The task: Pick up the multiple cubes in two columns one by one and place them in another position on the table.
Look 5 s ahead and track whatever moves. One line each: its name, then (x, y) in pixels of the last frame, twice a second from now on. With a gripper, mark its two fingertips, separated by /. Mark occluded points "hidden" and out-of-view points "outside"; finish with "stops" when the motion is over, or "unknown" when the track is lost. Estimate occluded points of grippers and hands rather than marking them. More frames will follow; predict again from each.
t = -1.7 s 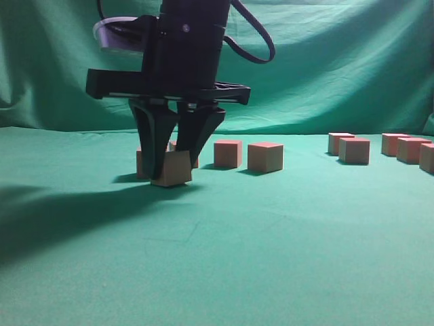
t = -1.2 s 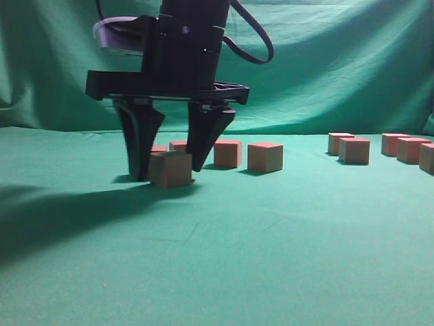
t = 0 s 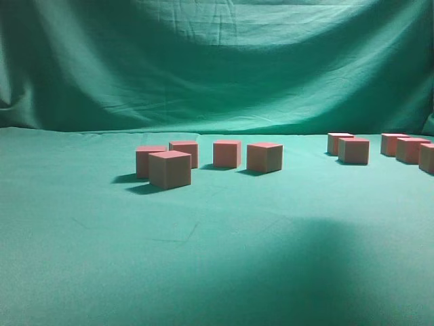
pink cube: (432, 158) (432, 158) (432, 158) (432, 143) (432, 128) (366, 80) (242, 119) (205, 152) (204, 166) (208, 173) (208, 175)
black gripper: outside outside (409, 151)/(433, 151) (414, 142)/(433, 140) (419, 133)/(433, 130) (347, 84)/(385, 77) (226, 126)/(257, 118) (192, 162)/(218, 151) (191, 177)/(215, 164) (192, 170)/(220, 158) (181, 104)/(230, 93)

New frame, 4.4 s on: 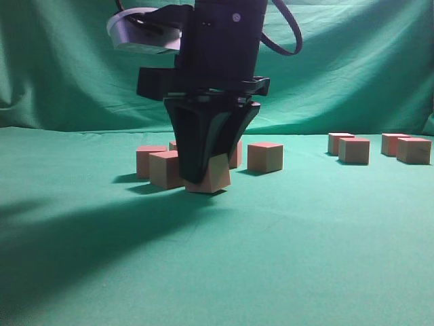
pink cube: (354, 150) (354, 150) (354, 150) (354, 150) (354, 150) (354, 150) (357, 139) hidden hidden (237, 88) (253, 134)
black gripper: (194, 183)/(218, 170) (183, 117)/(228, 106) (214, 96)/(268, 88) (278, 112)/(334, 107) (332, 129)/(387, 126) (333, 150)/(375, 148) (342, 143)/(370, 141) outside outside (213, 89)/(258, 95) (231, 138)/(272, 138)

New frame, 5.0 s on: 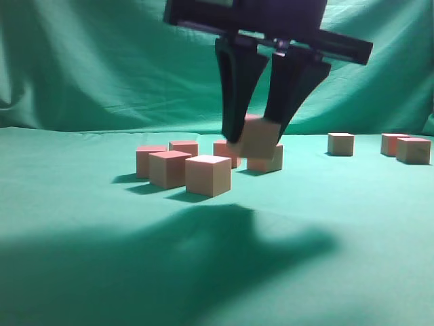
pink cube: (254, 137) (258, 147) (259, 175) (258, 181) (257, 184) stops
black gripper: (232, 142)/(273, 141) (236, 154)/(277, 150) (239, 182)/(279, 177) (237, 188)/(280, 183) (220, 140)/(298, 128) (292, 84)/(370, 72) (374, 70)/(433, 62) (384, 128)/(433, 125) (396, 152)/(433, 149) (403, 154)/(431, 151) outside

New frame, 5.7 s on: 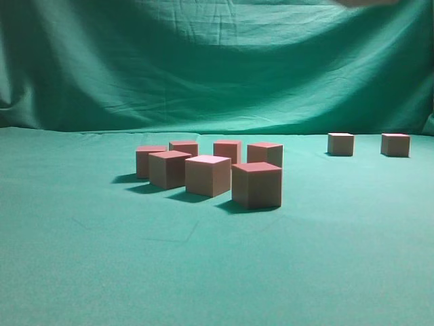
pink cube: hidden (263, 108) (254, 171) (258, 201) (258, 207) stops
pink cube: (340, 144) (340, 144) (340, 144) (340, 144) (340, 144) (340, 144) (340, 144) (340, 144) (340, 144) (339, 144) (333, 101)
black gripper: outside (238, 117)/(283, 103) (234, 187)/(270, 167) (240, 218)/(273, 195) (234, 230)/(292, 194) (265, 153)/(326, 118) (312, 47)/(365, 23) (343, 80)/(402, 76) (321, 119)/(373, 118) (320, 136)/(353, 135) (322, 96)/(345, 94)

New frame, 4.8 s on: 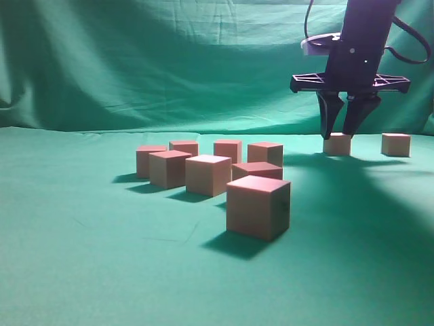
pink cube: (337, 144) (328, 55) hidden (188, 84) (180, 127) (169, 180) (167, 205) (171, 208) stops
black gripper: (326, 139)/(348, 138) (317, 49)/(341, 47) outside (163, 73)/(205, 62) (156, 118)/(195, 106) (149, 175)/(181, 160) (133, 174)/(172, 159) (110, 128)/(167, 116) outside (377, 79)/(432, 72) (378, 110)/(429, 107)

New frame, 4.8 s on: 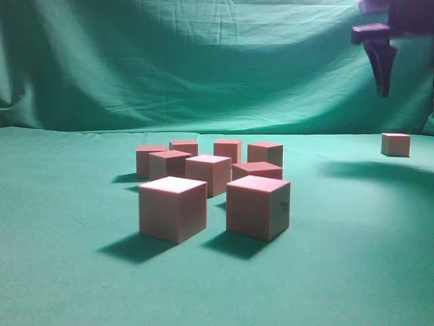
pink cube: (395, 145) (395, 145) (396, 137) (305, 123) (214, 110) (123, 96) (110, 174) (109, 198) stops
black gripper: (384, 97)/(433, 93) (367, 138)/(418, 136) (382, 143)/(409, 141) (286, 132)/(320, 127) (190, 121)/(231, 113) (94, 110)/(143, 100) (81, 189)/(133, 176) (43, 192)/(137, 177) outside outside outside

